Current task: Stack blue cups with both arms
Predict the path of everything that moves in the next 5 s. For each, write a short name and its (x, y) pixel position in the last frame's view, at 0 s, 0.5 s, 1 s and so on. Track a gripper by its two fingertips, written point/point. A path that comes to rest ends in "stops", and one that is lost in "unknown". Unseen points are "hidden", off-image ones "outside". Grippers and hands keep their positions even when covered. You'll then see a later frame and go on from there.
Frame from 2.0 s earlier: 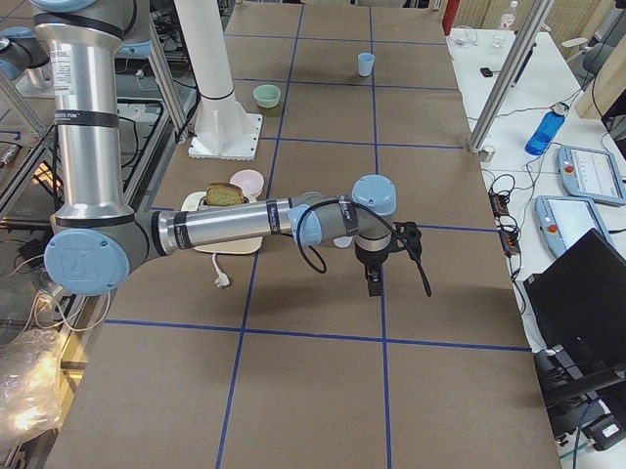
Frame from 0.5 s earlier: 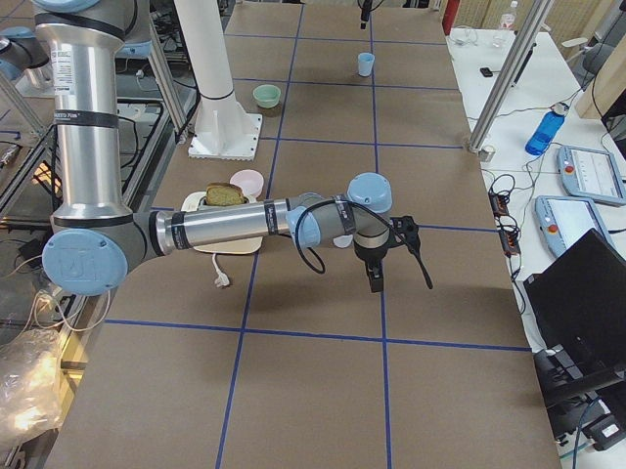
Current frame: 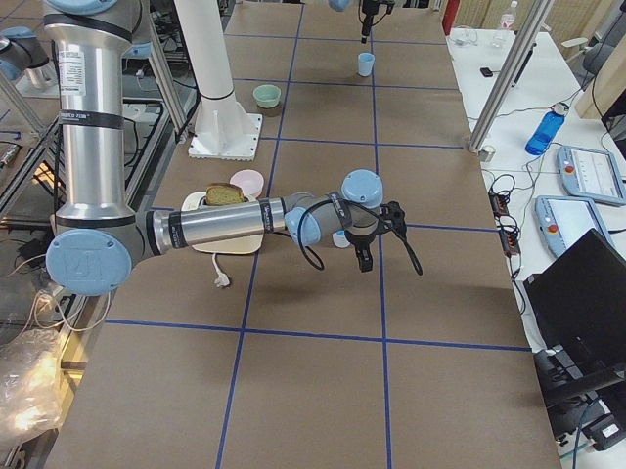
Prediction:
robot's left gripper: (365, 35)/(362, 42) (367, 41)/(364, 48) (368, 43)/(365, 50) (369, 47)/(366, 53) (366, 50)/(364, 56) (364, 53)/(362, 58) (363, 56)/(361, 59) (362, 58)/(362, 58) (363, 58)/(363, 58) (366, 58)/(366, 58) (374, 59)/(374, 59)
robot's right gripper: (356, 238)/(364, 267) (347, 222)/(355, 249) (344, 215)/(354, 241) (346, 213)/(357, 238) (347, 216)/(358, 240) (344, 219)/(355, 242) (342, 226)/(352, 246) (343, 229)/(351, 245) (345, 235)/(349, 242) (347, 238)/(348, 240) (352, 238)/(352, 239)

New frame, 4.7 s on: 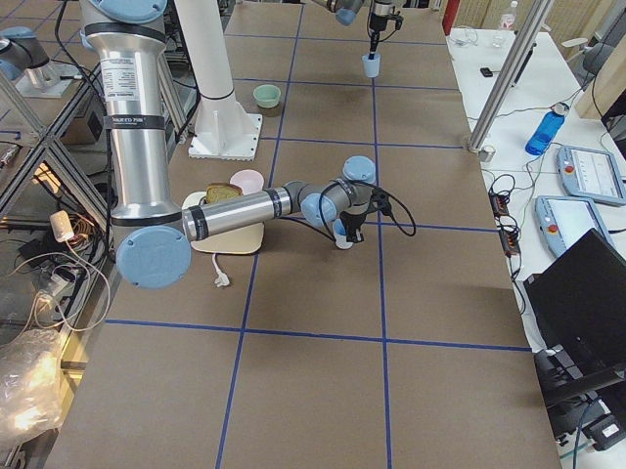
light blue cup: (371, 65) (369, 79) (366, 92) (364, 107) (361, 124) (360, 128) (358, 132) stops
light blue cup: (343, 234) (353, 216) (363, 199) (371, 181) (376, 159) (377, 151) (377, 143) (378, 134) (379, 120) (377, 114) (372, 111)
robot's left gripper: (369, 58)/(369, 58) (373, 62)/(373, 62) (364, 83)/(364, 83) (362, 102)/(362, 102) (359, 116)/(359, 116) (354, 124)/(354, 125) (352, 126)/(352, 127) (355, 120)/(355, 128) (367, 101)/(368, 109) (380, 76)/(382, 83) (386, 57)/(387, 64)
robot's right gripper: (348, 239)/(349, 240) (356, 233)/(357, 234) (369, 208)/(369, 209) (377, 183)/(378, 184) (381, 163)/(382, 164) (382, 148)/(382, 149) (381, 144)/(382, 146) (382, 137)/(383, 139) (384, 121)/(384, 123) (381, 114)/(381, 115) (377, 110)/(377, 111)

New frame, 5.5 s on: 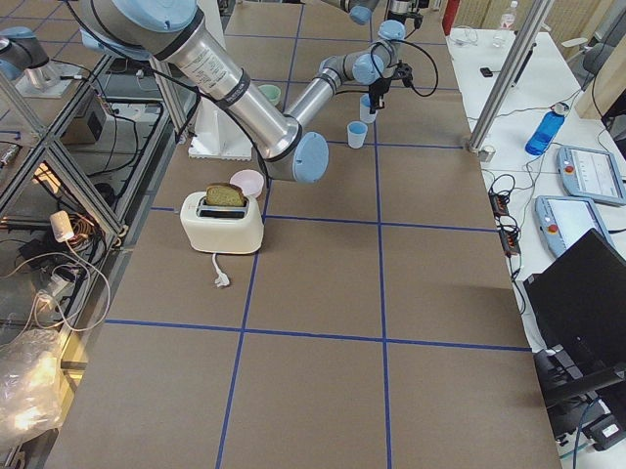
light blue cup: (368, 108) (365, 112) (363, 116) (362, 119) (360, 120) (359, 121) (358, 126) (357, 131) (357, 131) (357, 131) hidden
robot's left gripper: (387, 54)/(386, 61) (386, 54)/(386, 61) (386, 53)/(386, 61) (386, 53)/(385, 61) (385, 53)/(385, 61) (385, 53)/(384, 61) (385, 53)/(384, 61) (385, 53)/(384, 61) (385, 53)/(384, 61) (387, 50)/(386, 58) (392, 34)/(390, 41)
robot's right gripper: (371, 112)/(372, 113) (368, 118)/(369, 119) (366, 119)/(366, 120) (365, 122)/(365, 123) (364, 122)/(364, 123) (363, 122)/(363, 123) (360, 123)/(360, 124) (359, 123)/(360, 126) (359, 116)/(364, 128) (372, 125)/(380, 145) (395, 172)/(402, 195)

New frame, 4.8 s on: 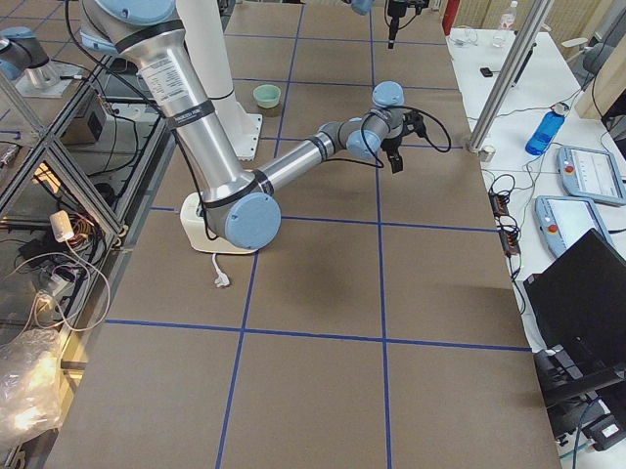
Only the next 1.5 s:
robot's left gripper: (391, 40)/(389, 48) (394, 23)/(389, 30) (387, 6)/(383, 13) outside/(373, 7)
robot's right gripper: (387, 153)/(396, 174) (401, 218)/(407, 245) (386, 272)/(389, 304) (368, 297)/(365, 331)

